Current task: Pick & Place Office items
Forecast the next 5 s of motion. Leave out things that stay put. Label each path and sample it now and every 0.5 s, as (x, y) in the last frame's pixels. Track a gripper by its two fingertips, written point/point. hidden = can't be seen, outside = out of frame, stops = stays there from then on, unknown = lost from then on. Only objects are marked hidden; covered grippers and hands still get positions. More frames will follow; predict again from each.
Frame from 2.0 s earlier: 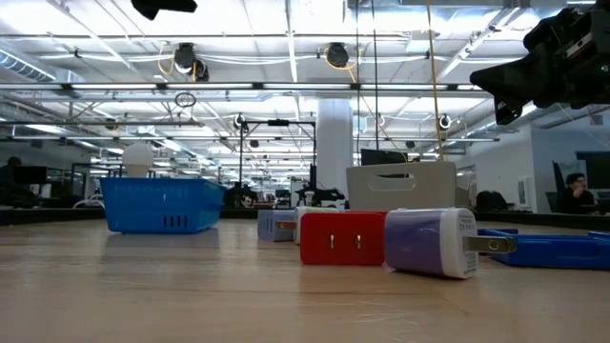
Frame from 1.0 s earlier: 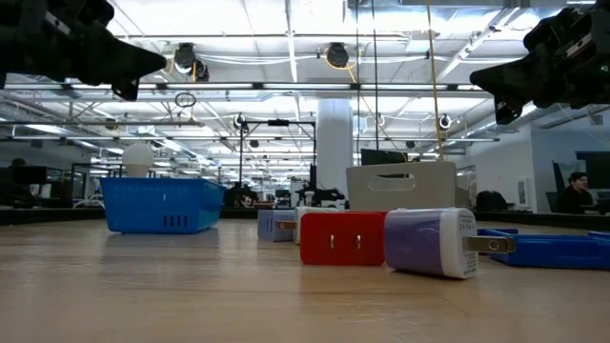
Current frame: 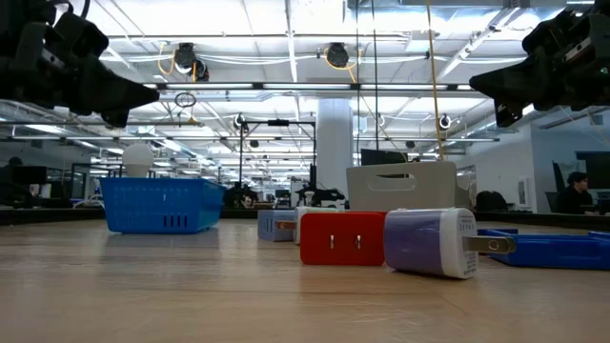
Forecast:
robot's left gripper: (160, 96)/(160, 96) (164, 100)/(163, 99) (165, 101)/(164, 100) (163, 108)/(162, 106) (162, 113)/(161, 111) (163, 115)/(163, 114) stops
robot's right gripper: (484, 111)/(484, 111) (482, 112)/(482, 112) (473, 105)/(473, 105) (444, 67)/(442, 69) (423, 41)/(406, 61) (396, 77)/(377, 92) (377, 149)/(364, 152) (369, 193)/(355, 187) (364, 209)/(351, 200) (367, 218)/(349, 211) (368, 227)/(352, 220)

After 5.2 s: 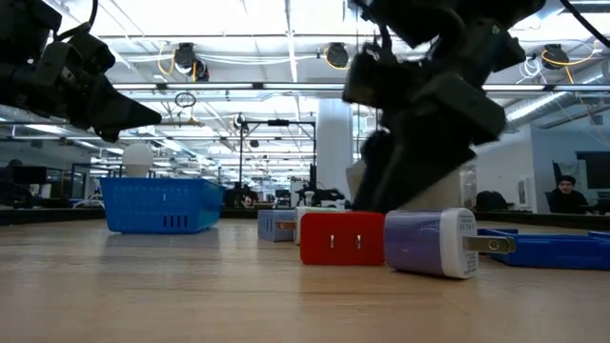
red USB charger: hidden hidden hidden hidden (356, 209) (352, 205) (382, 86) (418, 19) (466, 32) (513, 45) (477, 71)
robot's left gripper: (162, 119)/(162, 118) (162, 120)/(161, 118) (161, 123)/(160, 122) (161, 123)/(160, 122) (159, 131)/(158, 130) stops
robot's right gripper: (376, 231)/(358, 227) (377, 232)/(358, 228) (363, 224)/(348, 215) (363, 213)/(341, 207) (362, 253)/(338, 240) (354, 247)/(336, 238) (363, 154)/(342, 163) outside/(410, 11) (508, 14)/(474, 46) (526, 34)/(490, 65) (498, 47)/(475, 75)

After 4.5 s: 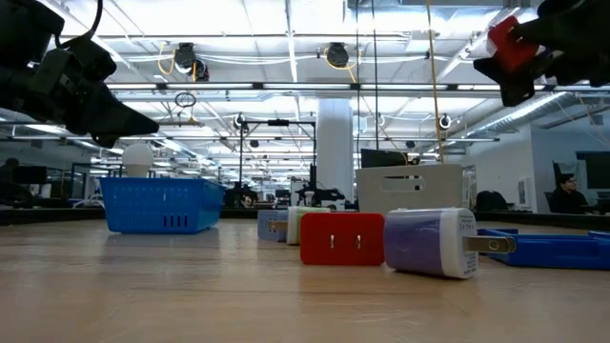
red USB charger: (513, 45) (477, 71) (441, 98) (426, 138) (417, 181) (417, 184) (417, 187) (417, 190) hidden hidden hidden
robot's right gripper: (526, 34)/(490, 65) (498, 47)/(475, 75) (439, 100)/(435, 116) (414, 146)/(420, 154) (418, 192)/(425, 195) (418, 206)/(424, 207) (421, 208)/(425, 208) (424, 209)/(422, 205) (424, 211)/(422, 201) (410, 154)/(411, 152) (436, 51)/(434, 56)

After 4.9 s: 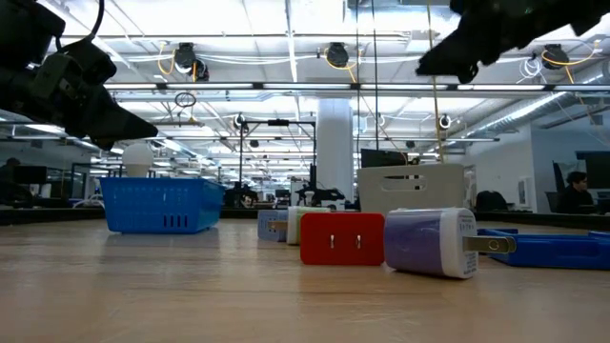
robot's right gripper: (428, 65)/(426, 74) (461, 23)/(459, 25) (484, 47)/(484, 47) (495, 67)/(495, 67) (488, 85)/(488, 85) (487, 96)/(487, 96) (487, 101)/(487, 101) (484, 83)/(483, 84) (437, 105)/(437, 105) (435, 81)/(430, 84) (409, 91)/(402, 98)

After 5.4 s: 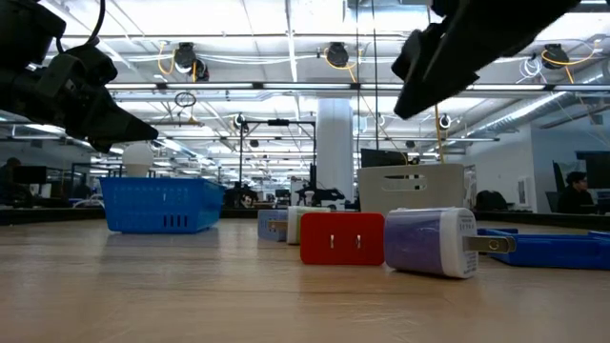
purple and white USB charger: (432, 243) (432, 243) (432, 243) (432, 243) (433, 242) (443, 240) (426, 200) (434, 107) (450, 2) (484, 46) (469, 53)
robot's right gripper: (430, 97)/(404, 122) (489, 79)/(455, 114) (391, 73)/(386, 106) (408, 203)/(414, 221) (419, 214)/(422, 231) (438, 272)/(428, 269) (444, 260)/(432, 260) outside outside/(445, 8) (494, 40)/(480, 56) (481, 37)/(470, 54)

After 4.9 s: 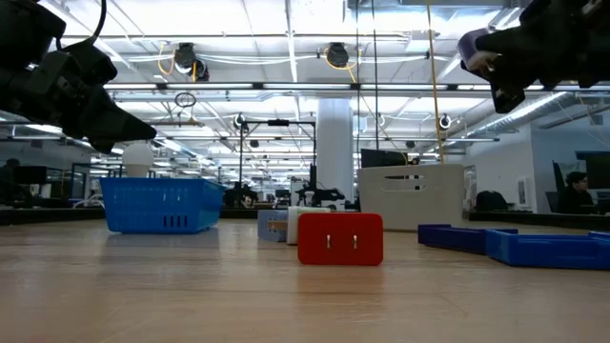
purple and white USB charger: (479, 51) (428, 58) (421, 147) (425, 180) (426, 189) hidden hidden hidden hidden hidden hidden
robot's left gripper: (156, 135)/(156, 134) (157, 135)/(156, 134) (157, 135)/(156, 134) (157, 136)/(156, 135) (157, 136)/(156, 135) (157, 136)/(156, 135) (156, 136)/(155, 135) (156, 135)/(155, 134) (163, 91)/(162, 90) (176, 102)/(175, 101) (182, 83)/(182, 82)
robot's right gripper: (487, 45)/(476, 61) (431, 61)/(430, 72) (424, 156)/(430, 158) (427, 186)/(433, 186) (428, 193)/(434, 193) (424, 184)/(429, 186) (439, 34)/(433, 58) (483, 45)/(475, 60) (486, 54)/(485, 55) (476, 67)/(476, 68) (467, 92)/(467, 92)

